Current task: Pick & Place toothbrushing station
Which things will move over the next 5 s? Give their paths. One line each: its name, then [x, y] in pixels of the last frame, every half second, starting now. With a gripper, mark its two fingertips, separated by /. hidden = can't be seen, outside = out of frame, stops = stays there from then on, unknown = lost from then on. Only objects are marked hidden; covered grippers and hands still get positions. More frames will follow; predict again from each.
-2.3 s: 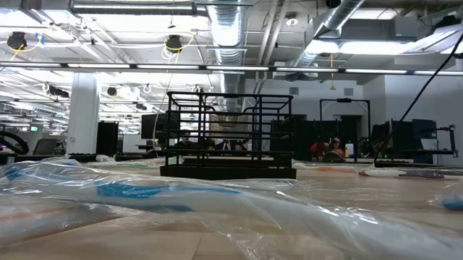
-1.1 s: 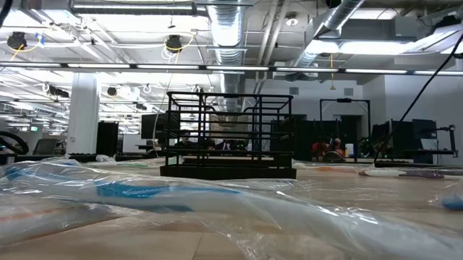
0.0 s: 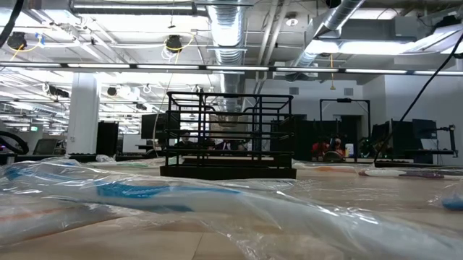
blue mouthwash bottle: hidden hidden hidden hidden hidden hidden [160, 43] [218, 47] [229, 63] [233, 88] [236, 109]
robot's left gripper: outside outside outside outside outside [46, 42]/[45, 27] [175, 28]/[178, 19] [221, 32]/[222, 25] [236, 50]/[234, 46] [237, 68]/[238, 64] [237, 91]/[238, 88]

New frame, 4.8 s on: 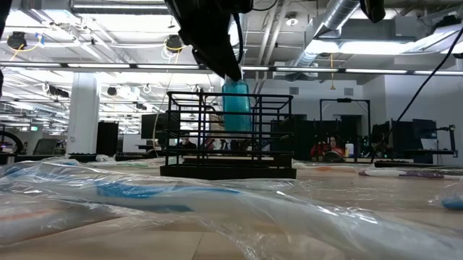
blue mouthwash bottle: [236, 103] [236, 119] [241, 120] [241, 131] [241, 136] stops
robot's left gripper: [236, 81]/[237, 78] [238, 100]/[240, 97] [242, 98]/[244, 96] [243, 115]/[245, 114] [242, 117]/[244, 116] [241, 118]/[244, 116] [240, 118]/[243, 116] [239, 119]/[242, 116] [239, 107]/[242, 102] [238, 100]/[240, 95] [237, 83]/[239, 76]
robot's right gripper: outside outside [304, 5]/[304, 5] [300, 5]/[300, 5] stops

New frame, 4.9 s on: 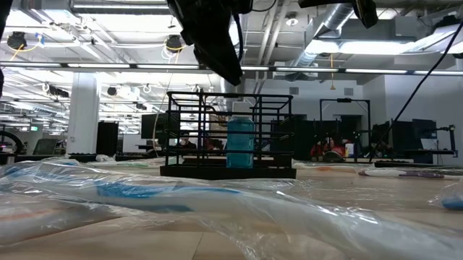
robot's left gripper: [237, 83]/[239, 76] [231, 86]/[232, 78] [215, 52]/[216, 40] [190, 44]/[186, 28] outside outside outside outside outside outside outside
robot's right gripper: [299, 5]/[299, 5] [299, 6]/[299, 6] [297, 5]/[297, 5] [295, 3]/[295, 3] outside outside outside outside stops

